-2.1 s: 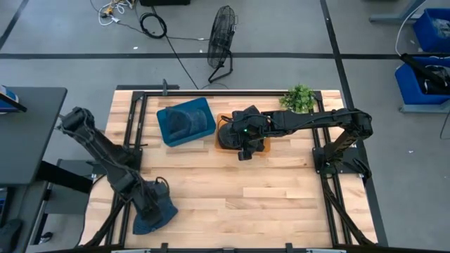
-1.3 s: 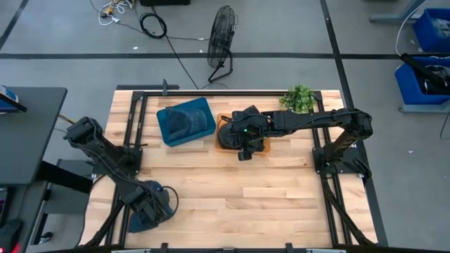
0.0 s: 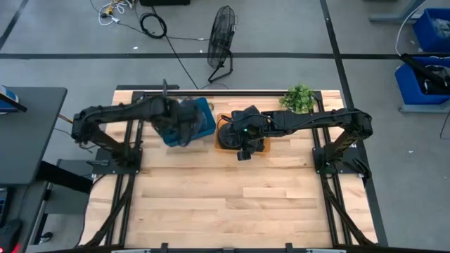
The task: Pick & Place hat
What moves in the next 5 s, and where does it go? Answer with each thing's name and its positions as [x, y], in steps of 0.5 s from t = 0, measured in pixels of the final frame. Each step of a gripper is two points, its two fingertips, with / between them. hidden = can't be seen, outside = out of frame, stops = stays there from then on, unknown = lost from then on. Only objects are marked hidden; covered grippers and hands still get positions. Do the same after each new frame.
blue cloth hat: [180, 123] [184, 119] [195, 114] [184, 119] stops
robot's left gripper: [182, 116]/[182, 116] [186, 114]/[186, 114] [197, 105]/[197, 105] [182, 117]/[182, 117] [194, 116]/[193, 117] [194, 113]/[193, 120] [177, 103]/[179, 110] [164, 105]/[166, 112] [153, 105]/[156, 110] [162, 112]/[165, 117] [170, 122]/[173, 127]
robot's right gripper: [226, 142]/[226, 136] [227, 142]/[226, 136] [227, 143]/[226, 136] [227, 143]/[226, 136] [227, 143]/[226, 136] [227, 142]/[226, 136] [254, 138]/[254, 132] [270, 131]/[270, 125] [281, 136]/[281, 130] [283, 139]/[283, 133] [280, 142]/[280, 136]

